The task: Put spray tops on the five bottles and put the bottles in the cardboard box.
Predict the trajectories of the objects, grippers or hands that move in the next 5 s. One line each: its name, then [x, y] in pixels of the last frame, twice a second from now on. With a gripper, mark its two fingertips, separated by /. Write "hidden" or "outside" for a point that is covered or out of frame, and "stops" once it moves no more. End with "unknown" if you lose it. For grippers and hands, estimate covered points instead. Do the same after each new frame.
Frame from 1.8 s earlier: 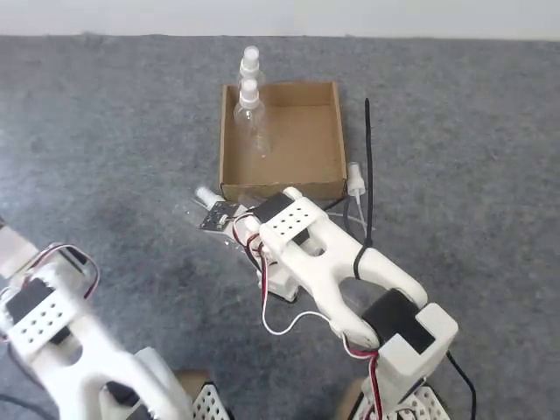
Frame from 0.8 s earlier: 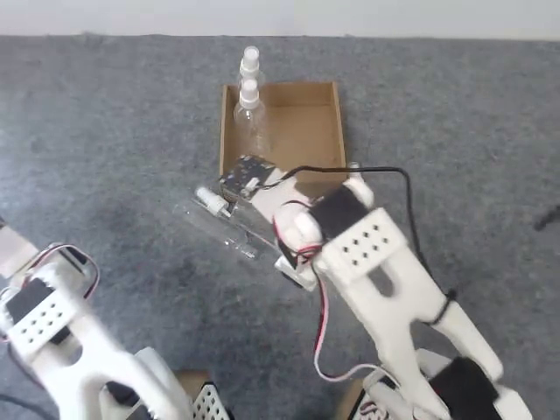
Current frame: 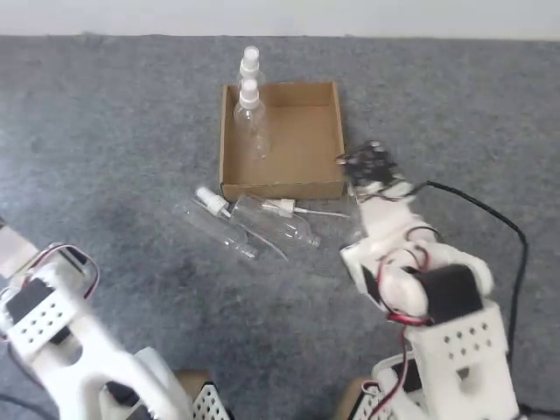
clear plastic bottle: [378, 234] [409, 234] [441, 233] [461, 236] [474, 241] [487, 246] [493, 249] stops
left gripper: outside outside [118, 213]/[150, 209] [160, 210]/[193, 210] [229, 205]/[263, 212] [299, 200]/[334, 214] [330, 197]/[365, 214] [336, 197]/[371, 211] [342, 196]/[376, 208] [345, 196]/[374, 206] [347, 195]/[369, 203]
right gripper: [355, 243]/[396, 228] [393, 229]/[432, 229] [431, 214]/[469, 230] [454, 213]/[490, 238] [466, 221]/[500, 249] [478, 229]/[510, 260] [483, 232]/[514, 264] stops

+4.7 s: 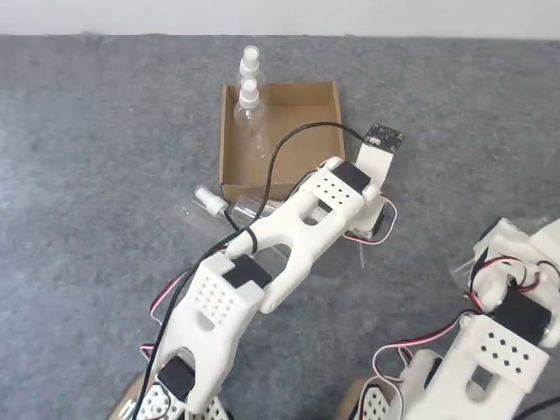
clear plastic bottle: [274, 222] [272, 224] [271, 226] [270, 229] [269, 234] stops
white spray top with tube: [303, 211] [303, 212] [302, 215] [303, 225] [297, 230] stops
white spray top with tube: [356, 201] [354, 202] [353, 206] [346, 211] hidden hidden [284, 215] [284, 215] [284, 215] [284, 215] hidden
left gripper: [346, 196]/[371, 205] [347, 194]/[367, 202] [348, 196]/[366, 207] [341, 205]/[357, 216] [309, 210]/[326, 222] [253, 223]/[271, 236] [193, 238]/[213, 252] [200, 241]/[226, 256] [207, 244]/[240, 261] [221, 242]/[259, 258] [260, 221]/[301, 224]

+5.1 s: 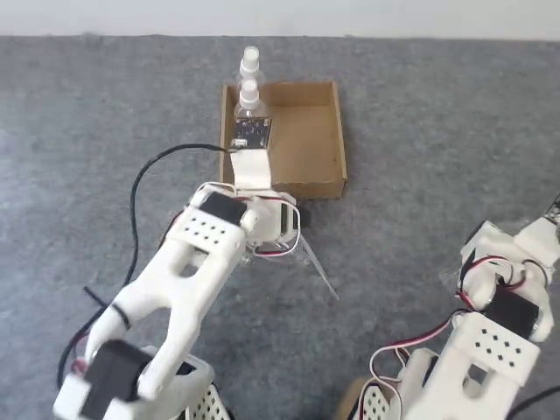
clear plastic bottle: [208, 234] [208, 234] [208, 235] [204, 240] [200, 246] [199, 247] [199, 248] [197, 249] stops
clear plastic bottle: [269, 234] [269, 234] [267, 236] [261, 243] [253, 252] stops
white spray top with tube: [222, 223] [222, 223] [221, 225] hidden hidden hidden [214, 231] stops
white spray top with tube: [296, 231] [296, 231] [296, 232] [293, 235] [290, 239] [290, 239] [290, 239] [286, 240] [282, 242] stops
left gripper: [268, 216]/[310, 217] [268, 216]/[301, 218] [270, 217]/[296, 220] [270, 217]/[295, 220] [270, 216]/[293, 220] [269, 216]/[301, 220] [269, 215]/[308, 220] [270, 218]/[305, 223] [271, 221]/[303, 226] [273, 222]/[304, 229] [276, 223]/[311, 231]

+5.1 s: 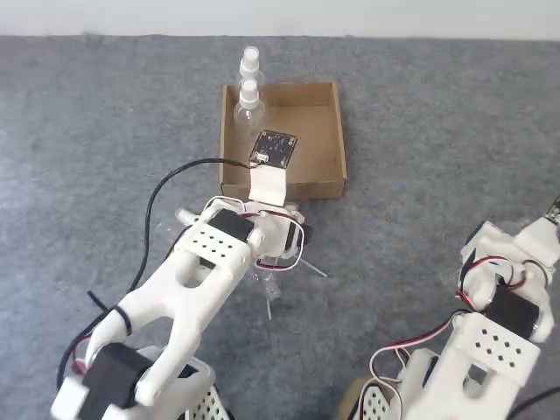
white spray top with tube: [280, 241] [282, 241] [285, 240] [292, 248] [300, 267] [305, 274] [308, 275] [309, 274] [304, 263] [296, 262] [278, 240]
left gripper: [277, 223]/[312, 231] [278, 223]/[311, 230] [280, 221]/[306, 228] [290, 233]/[309, 241] [299, 260]/[317, 278] [304, 270]/[316, 293] [308, 268]/[321, 288] [309, 265]/[325, 282] [304, 256]/[320, 270] [298, 245]/[315, 257] [277, 223]/[298, 233]

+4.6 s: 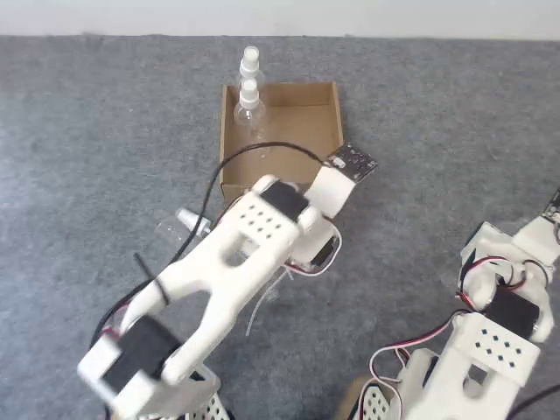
clear plastic bottle: [486, 250] [479, 247] [472, 244] [457, 232] [411, 216] [332, 224] [303, 238] [291, 249] [284, 258] [278, 265] [277, 263]
white spray top with tube: [294, 262] [274, 235] [254, 207] [225, 186] [193, 191] [166, 186] [163, 181] [145, 175] [136, 172] [155, 175] [194, 193]
white spray top with tube: [273, 241] [278, 241] [283, 241] stops
left gripper: [297, 242]/[314, 255] [272, 218]/[294, 227] [247, 194]/[274, 199] [211, 178]/[242, 178] [174, 181]/[207, 174] [142, 178]/[175, 167] [136, 174]/[171, 161] [115, 173]/[152, 156] [103, 175]/[143, 153] [122, 178]/[167, 156] [163, 187]/[207, 177]
right gripper: [477, 229]/[509, 261] [471, 225]/[505, 254] [464, 220]/[501, 247] [447, 206]/[489, 225] [386, 200]/[437, 199] [305, 220]/[347, 191] [278, 239]/[314, 205] [265, 251]/[298, 216] [257, 262]/[287, 226] [252, 270]/[277, 233] [250, 268]/[277, 230]

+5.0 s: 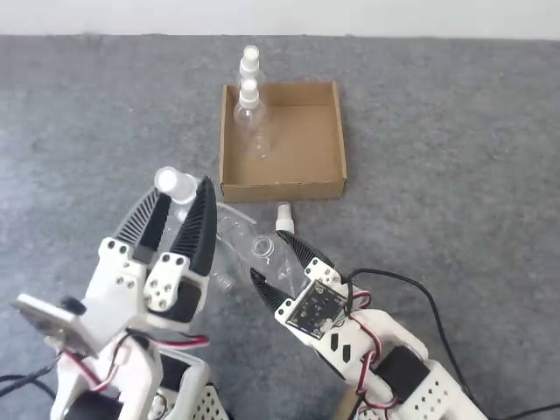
clear plastic bottle: [277, 263] [277, 263] [277, 263] [278, 263] [279, 263] [280, 263] [281, 262] [283, 260] [286, 258] stops
white spray top with tube: [194, 193] [208, 207] [200, 208] [209, 212] [231, 218] [254, 224] [264, 229] [267, 230] [271, 236] [276, 236] [281, 233]
left gripper: [163, 187]/[207, 177] [178, 196]/[223, 190] [167, 199]/[214, 192] [180, 202]/[225, 197] [208, 204]/[248, 205] [237, 206]/[272, 214] [250, 211]/[281, 219] [253, 215]/[284, 223] [252, 220]/[291, 231] [248, 215]/[286, 226] [244, 207]/[278, 218]
right gripper: [250, 268]/[277, 230] [250, 268]/[277, 230] [250, 268]/[277, 230] [251, 268]/[277, 230] [251, 267]/[278, 229] [252, 267]/[279, 228] [253, 267]/[281, 228] [256, 265]/[284, 225] [260, 262]/[288, 223] stops

